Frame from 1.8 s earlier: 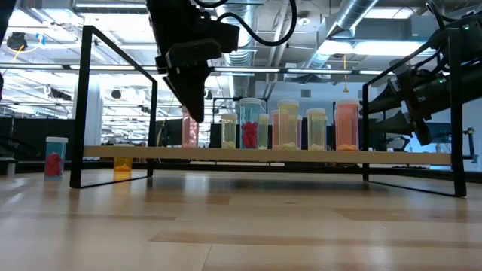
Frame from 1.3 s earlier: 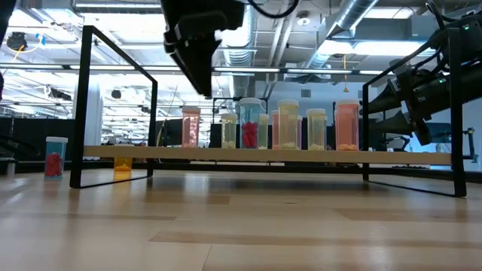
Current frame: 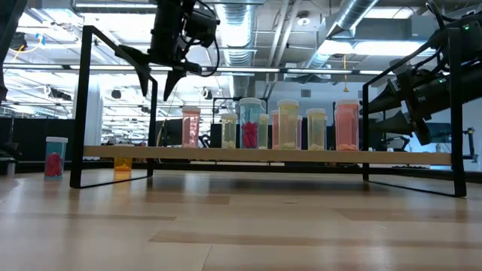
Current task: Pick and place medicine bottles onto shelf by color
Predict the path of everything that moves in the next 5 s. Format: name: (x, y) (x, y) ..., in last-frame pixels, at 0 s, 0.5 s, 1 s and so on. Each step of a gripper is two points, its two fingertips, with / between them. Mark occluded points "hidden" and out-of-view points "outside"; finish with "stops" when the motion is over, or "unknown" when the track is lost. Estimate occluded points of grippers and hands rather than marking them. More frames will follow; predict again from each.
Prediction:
orange pill bottle: (123, 158) (123, 158) (123, 158) (123, 158) (123, 158) (123, 158) (131, 153) (153, 137) (179, 119) (193, 111) (198, 111)
robot's left gripper: (146, 97)/(164, 101) (122, 115)/(146, 122) (112, 137)/(137, 140) (105, 140)/(140, 143) (105, 154)/(139, 155) (110, 155)/(134, 157) (122, 154)/(137, 155) (143, 137)/(157, 137) (174, 118)/(189, 116) (186, 112)/(201, 109) (196, 109)/(209, 107)

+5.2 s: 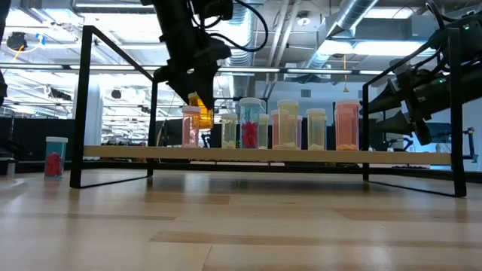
orange pill bottle: (201, 111) (200, 123) (199, 124) (200, 122) (202, 124) (202, 128) stops
robot's left gripper: (199, 110)/(210, 108) (197, 123)/(208, 120) (195, 122)/(205, 119) (197, 121)/(202, 118) (201, 127)/(204, 125) (201, 129)/(205, 128) (199, 130)/(204, 127) (212, 98)/(221, 96) (194, 90)/(217, 89) (137, 103)/(166, 106) (126, 86)/(154, 90)

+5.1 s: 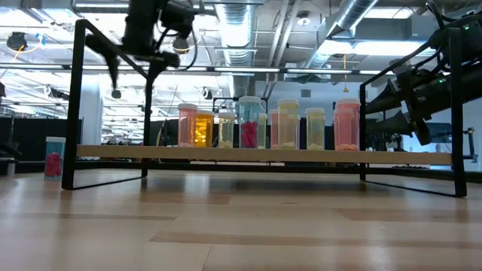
blue bottle with red pills: (55, 157) (55, 157) (55, 157) (55, 157) (55, 157) (56, 157) (60, 158) (62, 158) (62, 158) (63, 158) (68, 157)
robot's left gripper: (118, 89)/(146, 94) (76, 125)/(114, 127) (27, 138)/(74, 141) (39, 159)/(85, 154) (37, 159)/(85, 154) (45, 168)/(75, 165) (52, 168)/(70, 166) (45, 150)/(77, 149) (48, 147)/(83, 146) (57, 147)/(77, 146) (63, 147)/(79, 146)

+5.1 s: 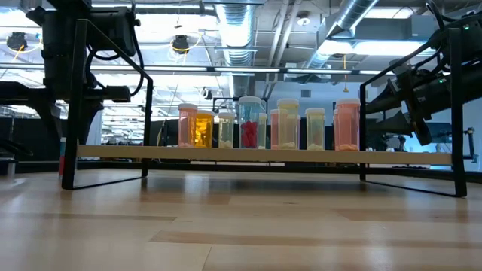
blue bottle with red pills: (69, 157) (106, 115) (150, 93) (189, 83) (201, 69) (195, 52) (184, 52) (173, 55) (162, 53) (152, 86) (147, 116)
robot's left gripper: (64, 147)/(80, 146) (101, 108)/(112, 108) (151, 76)/(159, 74) (186, 75)/(194, 72) (198, 59)/(206, 55) (190, 45)/(201, 39) (181, 40)/(192, 33) (174, 46)/(176, 38) (163, 42)/(158, 34) (156, 74)/(149, 69) (150, 101)/(144, 96)

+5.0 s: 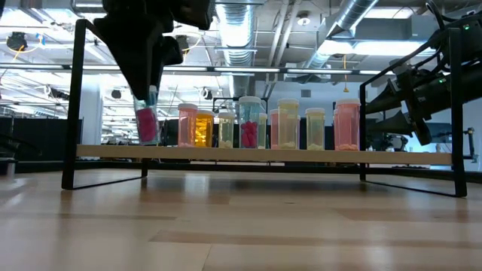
blue bottle with red pills: (147, 116) (152, 118) (155, 119) (156, 120) stops
robot's left gripper: (150, 101)/(144, 96) (156, 103)/(151, 100) (159, 104)/(153, 101) (156, 110)/(151, 107) (158, 115)/(151, 111) (162, 107)/(156, 101) (168, 79)/(162, 67) (165, 3)/outside (118, 29)/(121, 14) (104, 45)/(110, 26) (99, 49)/(108, 36)

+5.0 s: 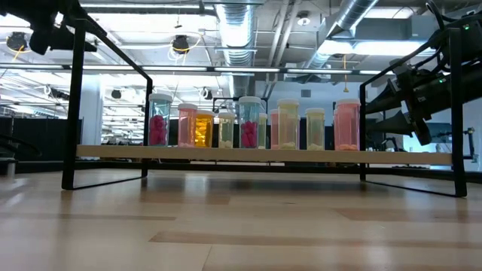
robot's left gripper: (99, 48)/(107, 35) (114, 58)/(121, 38) (118, 60)/(120, 42) (117, 75)/(121, 63) stops
robot's right gripper: (358, 113)/(366, 129) (358, 113)/(366, 129) (358, 113)/(366, 130) (358, 113)/(366, 130) (358, 113)/(366, 130) (358, 112)/(366, 129) (358, 105)/(365, 119) (370, 62)/(375, 75) (369, 70)/(375, 84) (367, 83)/(374, 96) (367, 84)/(374, 97)

